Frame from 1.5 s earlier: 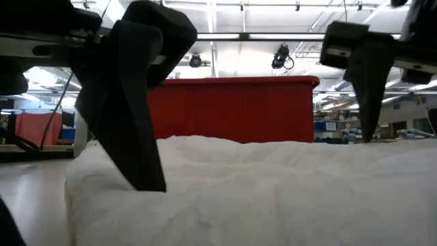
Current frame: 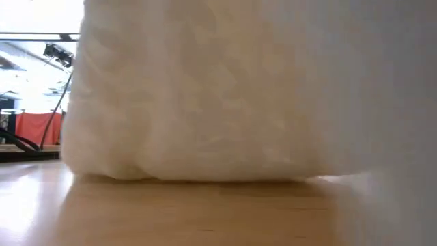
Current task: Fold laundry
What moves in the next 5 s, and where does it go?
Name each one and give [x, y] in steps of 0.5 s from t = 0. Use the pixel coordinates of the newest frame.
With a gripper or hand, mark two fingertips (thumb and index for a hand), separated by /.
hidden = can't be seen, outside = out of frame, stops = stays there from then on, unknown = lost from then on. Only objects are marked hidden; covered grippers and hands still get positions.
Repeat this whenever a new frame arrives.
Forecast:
white cloth: [246, 96] [210, 115] [175, 134] [133, 148] [125, 145] [131, 149] [133, 150] [141, 150] [167, 148] [200, 145] [234, 143]
robot's left gripper: outside outside [124, 74]/[124, 74] [84, 128]/[91, 130] [110, 71]/[120, 69] [52, 77]/[52, 72] [32, 142]/[16, 155] [37, 178]/[29, 189] [27, 54]/[26, 54] [128, 20]/[128, 19] [186, 93]/[187, 93]
robot's right gripper: outside [328, 17]/[327, 19] [251, 98]/[251, 99] [229, 102]/[230, 118] [235, 40]/[225, 62] [247, 82]/[231, 89] [232, 122]/[219, 122] [232, 177]/[229, 178] [285, 28]/[285, 30] [287, 59]/[287, 60] [309, 101]/[311, 104]

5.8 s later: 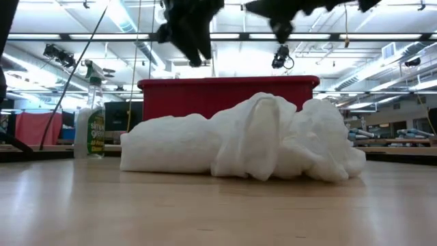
white cloth: [247, 142] [267, 144] [322, 150] [382, 151] [382, 145] stops
hand on the right: outside outside outside outside outside outside outside outside [396, 96]/[350, 67] [393, 81]/[355, 77] [372, 14]/[345, 5]
robot's left gripper: [199, 65]/[208, 59] [191, 12]/[204, 3] outside outside [223, 7]/outside [207, 50]/[213, 44] [208, 85]/[213, 82] [215, 98]/[219, 94] [217, 100]/[222, 97] [216, 100]/[221, 96] [205, 75]/[209, 70]
robot's right gripper: outside/[242, 1] [203, 106]/[202, 112] [302, 148]/[302, 149] [409, 161]/[405, 162] [347, 69]/[343, 73] [239, 7]/[240, 10] [238, 39]/[240, 40] [239, 83]/[240, 84] [238, 120]/[247, 123] [242, 137]/[247, 139] [244, 72]/[245, 72]

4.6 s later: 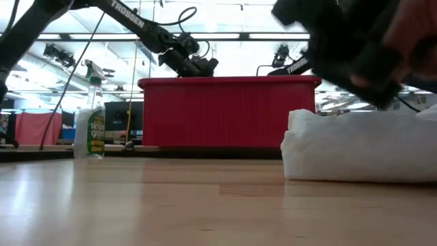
gray garment: hidden hidden hidden [210, 65] [231, 75] [232, 75] [227, 77] [210, 77] [193, 77] [181, 77] [173, 77]
robot's left gripper: [215, 98]/[220, 94] [204, 62]/[207, 57] outside outside outside outside outside outside outside outside outside
robot's right gripper: [243, 134]/[245, 134] [244, 50]/[244, 51] outside outside outside outside outside outside outside outside/[223, 20] outside/[231, 33]

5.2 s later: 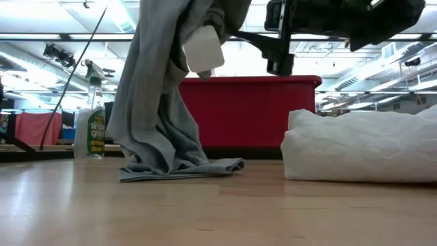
gray garment: [169, 75] [177, 74] [192, 73] [194, 80] [186, 95] [175, 111] [155, 137] [148, 148] [150, 149] [164, 150] [175, 144]
robot's left gripper: outside outside outside outside [160, 25]/[159, 24] [151, 64]/[150, 61] [138, 131]/[142, 129] [126, 120]/[139, 114] [133, 145]/[155, 127] [149, 170]/[161, 156] [173, 146]/[174, 143]
robot's right gripper: outside/[226, 20] outside outside outside [236, 19]/[236, 20] [226, 46]/[226, 48] [208, 112]/[222, 123] [199, 101]/[223, 123] [195, 100]/[222, 125] [167, 138]/[195, 164] [181, 150]/[185, 154]

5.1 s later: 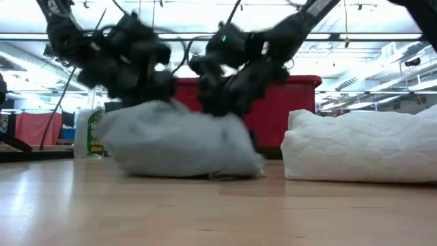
white cloth: [382, 146] [382, 146] [382, 146] [382, 148] [386, 153] [389, 155] [390, 155] stops
gray garment: [178, 141] [292, 70] [385, 24] [396, 60] [392, 94] [395, 103] [396, 102] [396, 103] stops
robot's left gripper: [184, 123]/[185, 120] outside outside [369, 17]/[373, 7] [335, 102]/[352, 83] [345, 5]/outside [357, 75]/[381, 44] [329, 103]/[351, 82] [296, 24]/[307, 0] [236, 51]/[243, 39] [207, 89]/[214, 82]
robot's right gripper: [189, 127]/[192, 132] outside outside [425, 15]/[430, 22] outside outside [411, 47]/[425, 64] outside [350, 7]/[354, 19] [279, 9]/[284, 14] [261, 57]/[266, 63]

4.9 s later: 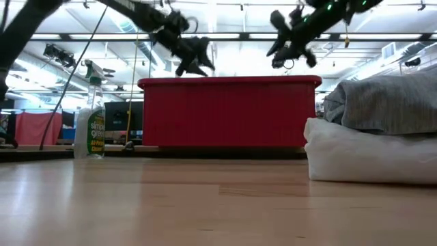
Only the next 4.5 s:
robot's left gripper: [209, 75]/[216, 69] [207, 108]/[214, 101] [213, 106]/[218, 99] [213, 93]/[219, 86] [199, 114]/[207, 109] [185, 132]/[195, 130] [169, 150]/[180, 151] [189, 146]/[190, 146] [203, 73]/[203, 73] [217, 39]/[217, 38]
robot's right gripper: [267, 51]/[272, 57] [260, 72]/[264, 77] [251, 79]/[255, 83] [250, 100]/[254, 103] [255, 104]/[259, 106] [250, 138]/[254, 141] [249, 133]/[253, 136] [247, 127]/[251, 131] [254, 91]/[259, 94] [266, 44]/[270, 47]

